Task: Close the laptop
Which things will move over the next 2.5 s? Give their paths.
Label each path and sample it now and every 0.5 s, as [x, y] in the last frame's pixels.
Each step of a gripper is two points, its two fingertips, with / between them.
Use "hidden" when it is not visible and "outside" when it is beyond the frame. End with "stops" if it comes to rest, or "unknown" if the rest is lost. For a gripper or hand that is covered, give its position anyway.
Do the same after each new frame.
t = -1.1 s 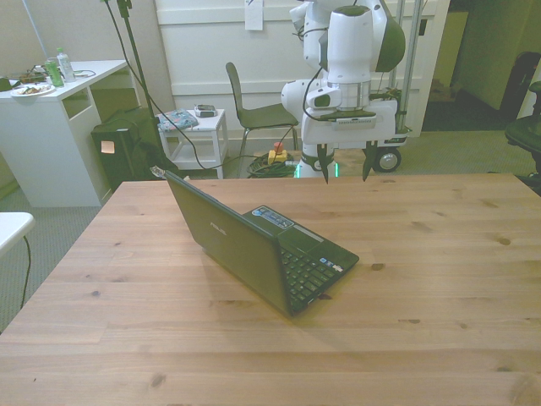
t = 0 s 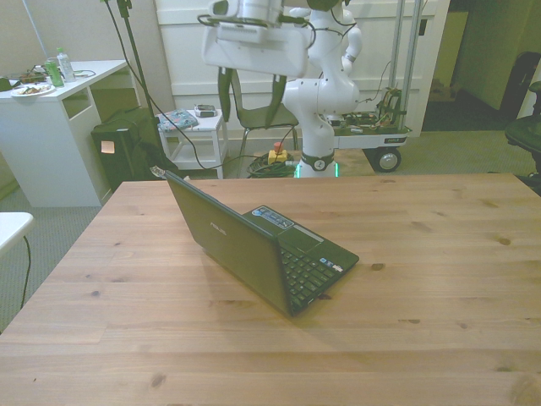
gripper: [234, 124]/[271, 130] [141, 113]/[176, 123] [103, 164]/[136, 176] [137, 199]/[176, 209] [160, 198]/[183, 204] [195, 205]/[200, 206]

